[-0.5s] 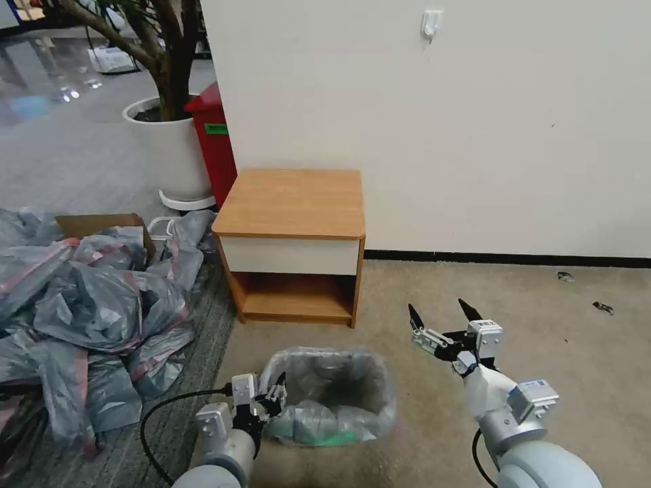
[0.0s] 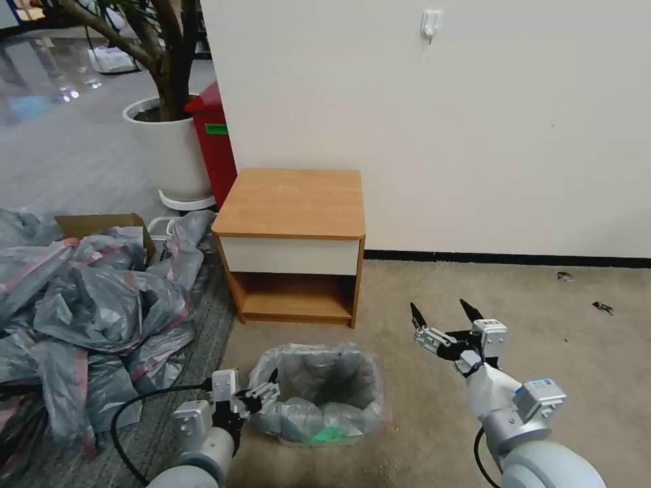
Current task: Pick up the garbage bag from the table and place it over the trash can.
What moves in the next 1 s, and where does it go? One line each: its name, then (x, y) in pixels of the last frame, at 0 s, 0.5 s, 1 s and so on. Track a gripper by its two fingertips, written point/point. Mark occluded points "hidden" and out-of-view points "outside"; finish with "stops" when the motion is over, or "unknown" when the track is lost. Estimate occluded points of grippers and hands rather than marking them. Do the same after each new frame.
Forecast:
robot's left gripper: (234, 377)/(277, 371) (156, 319)/(214, 328) (151, 329)/(207, 338)
robot's right gripper: (462, 302)/(413, 305) (481, 324)/(433, 320) (488, 331)/(439, 326)

